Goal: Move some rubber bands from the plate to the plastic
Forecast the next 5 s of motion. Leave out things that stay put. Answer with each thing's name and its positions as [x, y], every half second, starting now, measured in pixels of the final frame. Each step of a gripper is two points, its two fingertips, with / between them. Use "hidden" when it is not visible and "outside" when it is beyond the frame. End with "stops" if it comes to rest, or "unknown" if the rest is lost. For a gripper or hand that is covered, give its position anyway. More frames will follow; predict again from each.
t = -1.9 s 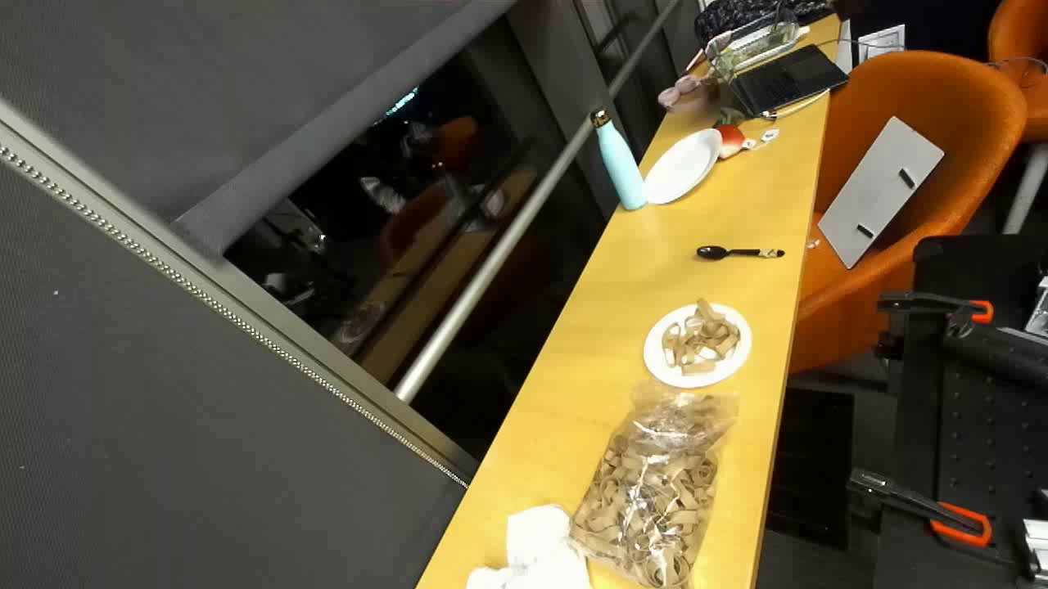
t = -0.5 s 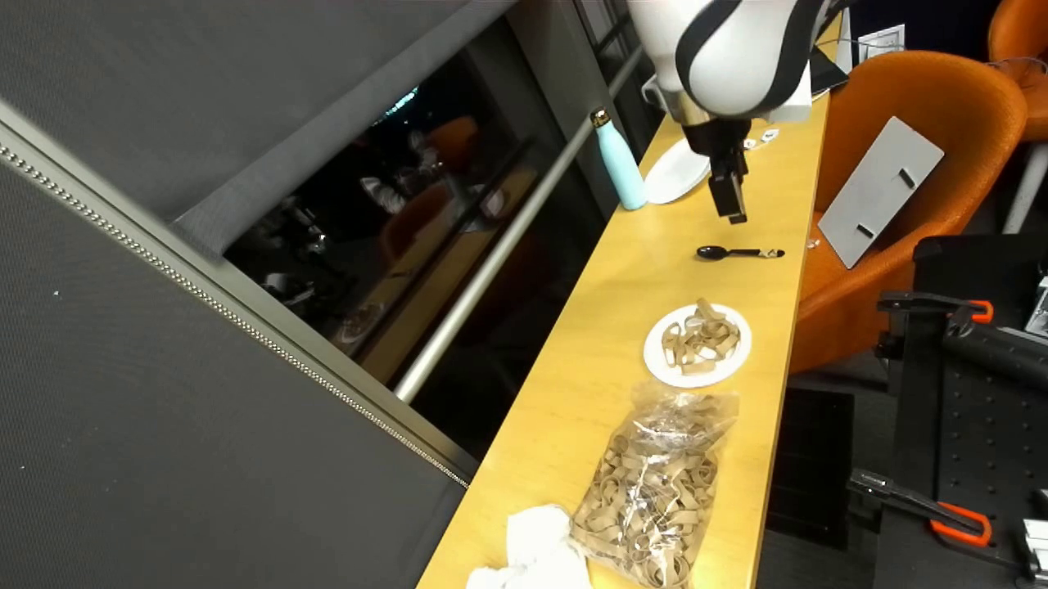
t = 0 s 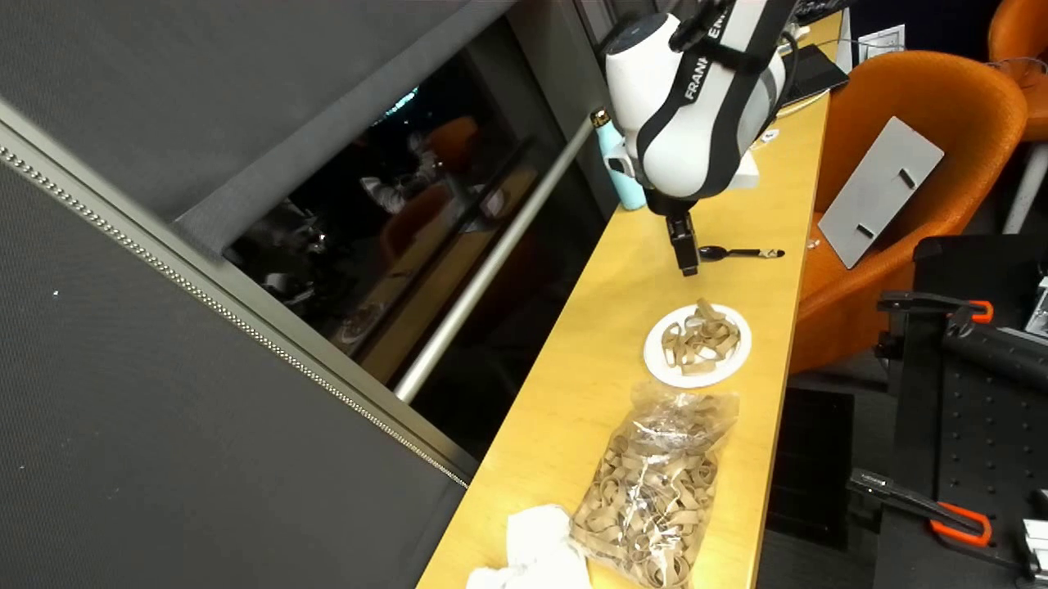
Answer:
bunch of tan rubber bands: [711, 332] [711, 332] [711, 332] [711, 332] [711, 332] [711, 332] [711, 332] [711, 333] [706, 335] [690, 335] [665, 353]
gripper: [682, 235]/[691, 272] [664, 283]/[678, 311] [683, 281]/[697, 307] [687, 293]/[704, 320] [682, 305]/[701, 334] [686, 316]/[707, 349] [704, 327]/[725, 362] [711, 321]/[727, 351] [707, 331]/[711, 340] [697, 333]/[698, 335] [665, 335]/[666, 337]

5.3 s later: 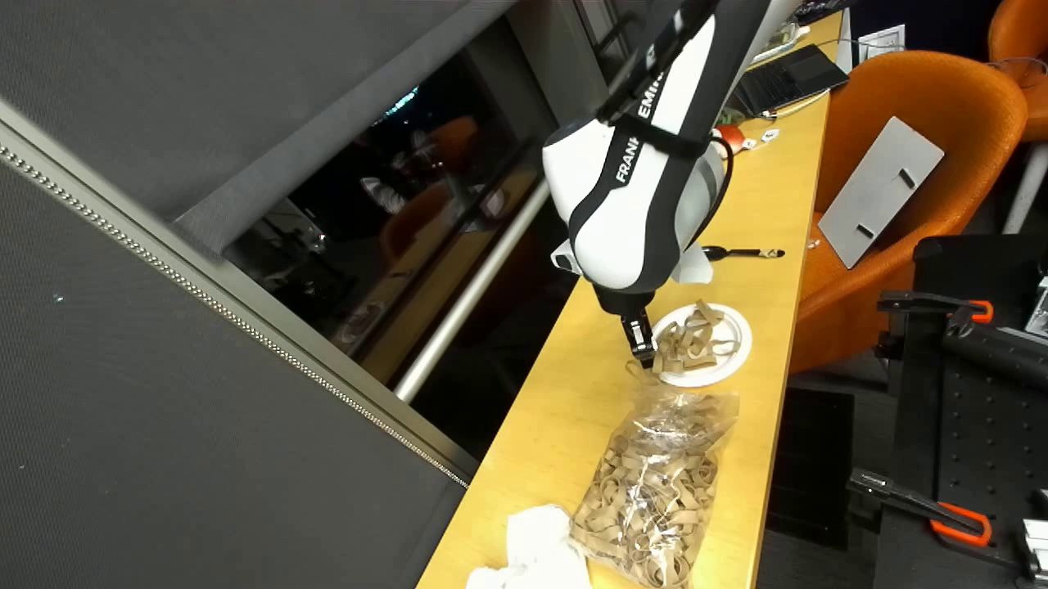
bunch of tan rubber bands: [647, 370] [671, 393] [691, 413] [682, 419] [659, 446] [657, 452] stops
gripper: [649, 361]/[650, 363] [659, 406]/[660, 409] [698, 413]/[698, 416] [682, 418]/[683, 420] [646, 455]/[649, 460] [640, 443]/[655, 464] [653, 448]/[658, 456] [665, 425]/[680, 446] [701, 379]/[720, 404] [722, 315]/[742, 342] [719, 287]/[735, 313]

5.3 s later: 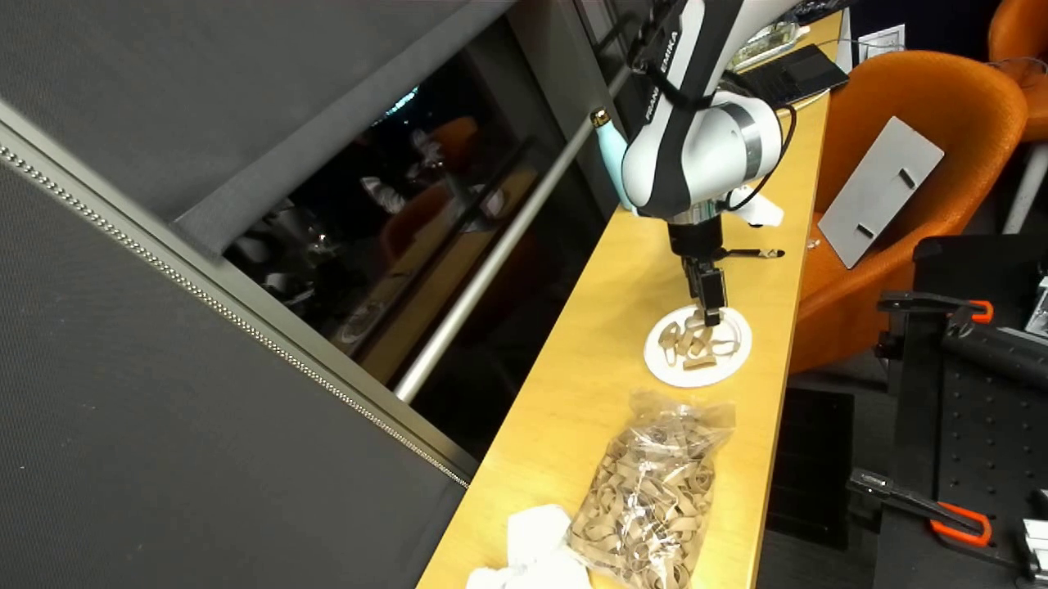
bunch of tan rubber bands: [691, 340] [692, 339] [707, 319] stops
white paper plate: [698, 345] [699, 344] [716, 322] stops
gripper: [698, 298]/[713, 324] [694, 309]/[707, 335] [683, 322]/[695, 349] [674, 334]/[687, 363] [690, 323]/[704, 354] [729, 287]/[745, 320] [720, 269]/[733, 304] [698, 281]/[708, 316] [685, 296]/[693, 331] [689, 300]/[697, 335] [702, 308]/[710, 343]

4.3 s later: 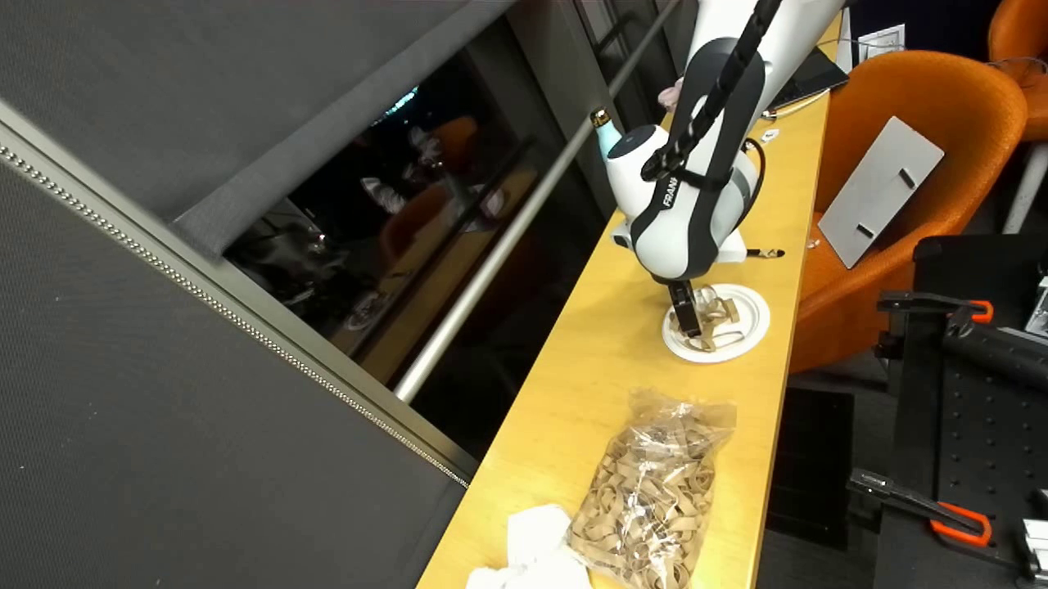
bunch of tan rubber bands: [661, 456] [661, 456] [661, 456] [661, 456] [661, 456] [661, 456] [661, 456] [661, 456] [660, 459] [672, 464] [681, 468]
bunch of tan rubber bands: [702, 321] [702, 321] [702, 326] [698, 328] [680, 338] [669, 366] [657, 384] [644, 403] [636, 438] [654, 461] [682, 462]
gripper: [686, 298]/[695, 334] [697, 304]/[705, 340] [705, 316]/[710, 339] [704, 325]/[704, 328] [676, 331]/[676, 333] [674, 358]/[674, 360] [674, 366]/[674, 368] [649, 399]/[650, 401] [634, 441]/[634, 443] [655, 470]/[655, 472] [686, 455]/[688, 467]

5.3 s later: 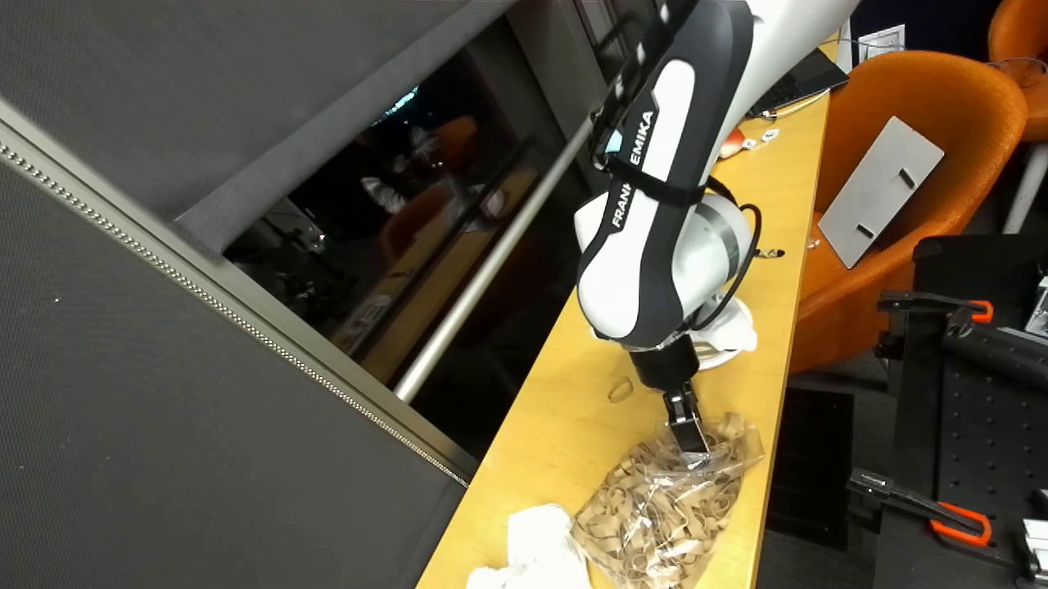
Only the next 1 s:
gripper: [698, 441]/[703, 466] [707, 395]/[716, 436] [701, 354]/[710, 394]

